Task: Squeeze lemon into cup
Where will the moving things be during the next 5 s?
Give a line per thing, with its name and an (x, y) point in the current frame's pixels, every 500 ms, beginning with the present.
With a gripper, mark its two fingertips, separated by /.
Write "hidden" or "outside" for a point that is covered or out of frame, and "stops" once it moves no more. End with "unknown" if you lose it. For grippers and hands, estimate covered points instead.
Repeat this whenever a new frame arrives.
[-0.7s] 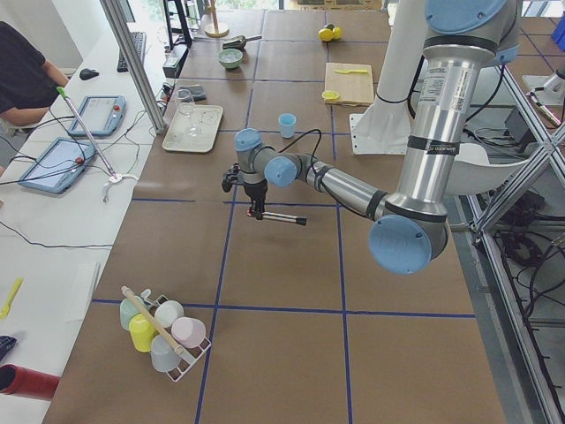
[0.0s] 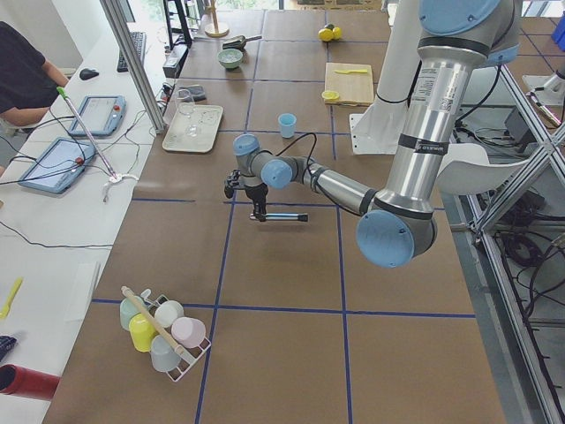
robot's left gripper: (263, 221)/(264, 216) (265, 224)/(266, 218) (263, 228)/(266, 212) (250, 220)/(255, 202) (223, 225)/(234, 205) (222, 269)/(235, 243) (229, 294)/(241, 264) (229, 310)/(242, 279) (231, 314)/(243, 283) stops
robot's right gripper: outside outside outside outside outside (278, 1)/outside stops

